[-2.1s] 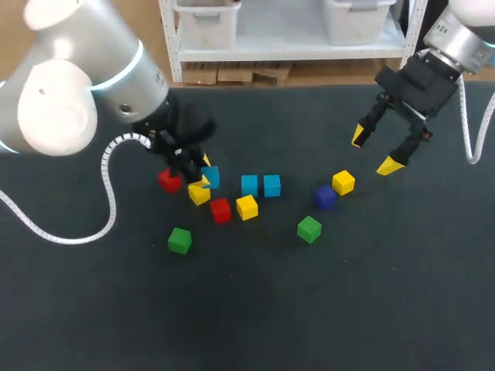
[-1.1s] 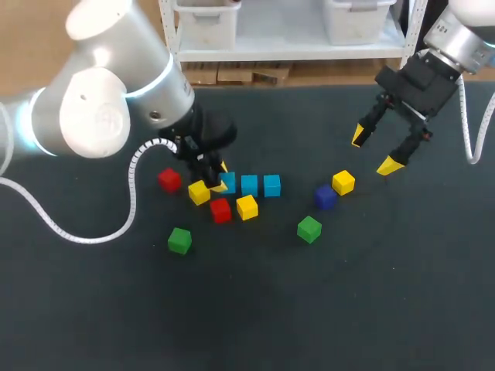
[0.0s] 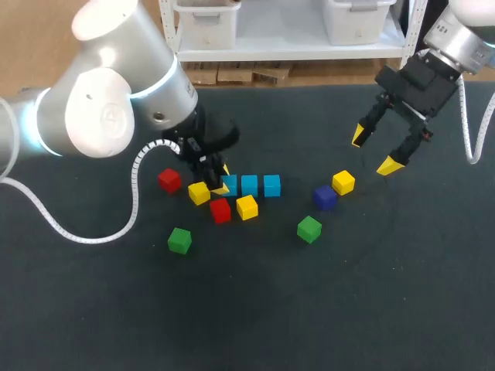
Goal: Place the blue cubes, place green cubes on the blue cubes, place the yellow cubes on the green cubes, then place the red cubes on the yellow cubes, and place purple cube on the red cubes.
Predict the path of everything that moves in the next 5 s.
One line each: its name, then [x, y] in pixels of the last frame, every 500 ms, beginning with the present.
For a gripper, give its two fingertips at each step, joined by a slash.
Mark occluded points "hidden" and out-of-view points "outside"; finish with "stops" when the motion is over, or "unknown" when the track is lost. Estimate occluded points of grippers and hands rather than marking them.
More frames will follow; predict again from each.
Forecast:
robot's left gripper: [225, 179]/[224, 190] [225, 181]/[224, 192] [224, 180]/[223, 192] [223, 180]/[223, 191] [224, 180]/[223, 192] [226, 169]/[224, 196] [214, 153]/[215, 188] [199, 169]/[194, 209] [179, 202]/[165, 243] [184, 216]/[170, 254] [184, 227]/[174, 248]

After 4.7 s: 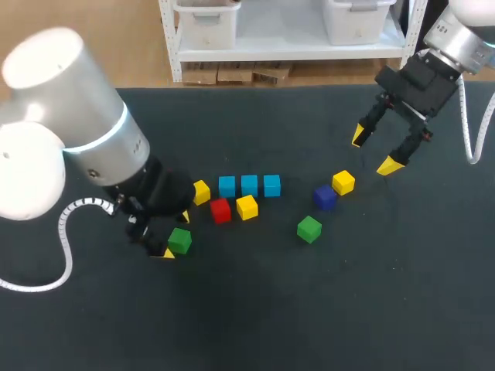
green cube: [179, 240] [180, 225] [181, 209] [200, 197] [219, 186] [238, 174] stops
robot's left gripper: [184, 222]/[170, 255] [181, 230]/[175, 243] [179, 200]/[177, 214] [211, 176]/[211, 189] [229, 166]/[229, 178] [234, 168]/[234, 180] [235, 169]/[235, 180] [233, 170]/[233, 182] [234, 169]/[234, 180] [234, 169]/[233, 182] [234, 160]/[233, 188]

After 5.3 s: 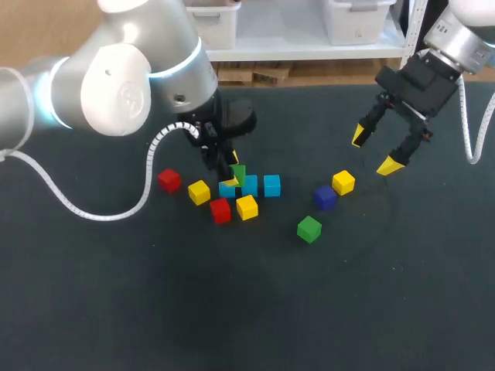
robot's left gripper: [233, 164]/[233, 183] [235, 167]/[235, 180] [236, 169]/[236, 180] [236, 162]/[235, 185] [214, 158]/[218, 192] [173, 176]/[179, 213] [142, 187]/[149, 226] [139, 187]/[145, 226] stops
robot's right gripper: [379, 172]/[357, 146] [379, 172]/[357, 146] [379, 172]/[357, 146] [379, 172]/[357, 146] [379, 172]/[357, 146] [379, 172]/[357, 146] [379, 172]/[357, 146] [373, 187]/[341, 159] [353, 233]/[315, 205] [338, 240]/[299, 214] [328, 238]/[298, 218]

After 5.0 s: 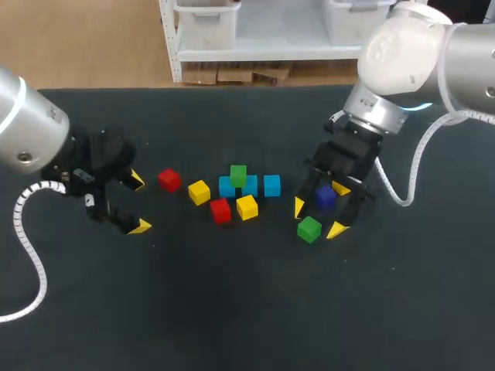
green cube: [309, 230] [309, 231] [300, 202] [290, 172] [274, 168] [265, 171] [263, 173] stops
robot's right gripper: [328, 238]/[298, 218] [318, 232]/[305, 223] [310, 196]/[301, 186] [298, 169]/[294, 158] [277, 171]/[274, 160] [270, 174]/[267, 163] [268, 177]/[266, 166] [266, 177]/[265, 166] [267, 177]/[265, 166] [267, 177]/[265, 166] [267, 183]/[263, 161]

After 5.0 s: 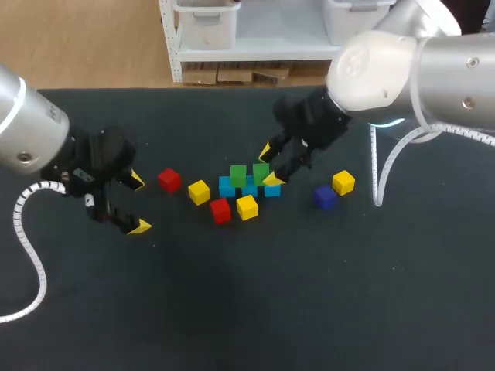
robot's right gripper: [267, 183]/[263, 161] [279, 174]/[274, 142] [316, 171]/[305, 136] [335, 189]/[311, 152] [314, 215]/[288, 175] [288, 230]/[259, 192] [272, 232]/[244, 196] [265, 231]/[237, 195] [264, 231]/[237, 196] [266, 232]/[238, 198] [259, 223]/[246, 206]

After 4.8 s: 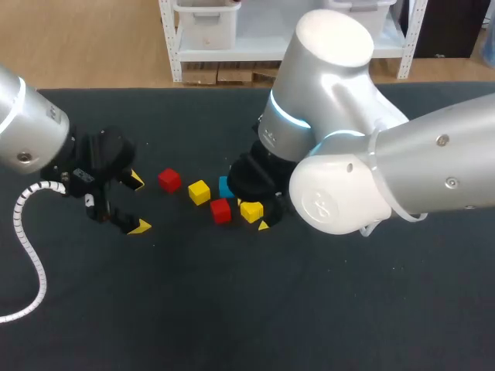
yellow cube: [251, 210] [257, 213] [259, 214] [260, 215] [266, 219] [271, 194] [275, 163] [256, 163] [251, 162] stops
robot's right gripper: [262, 226]/[243, 203] [262, 223]/[249, 206] [270, 226]/[252, 204] [267, 222]/[256, 208] [271, 223]/[261, 212] [286, 193]/[279, 180] [278, 168]/[275, 154] [258, 168]/[257, 154] [252, 166]/[251, 153] stops

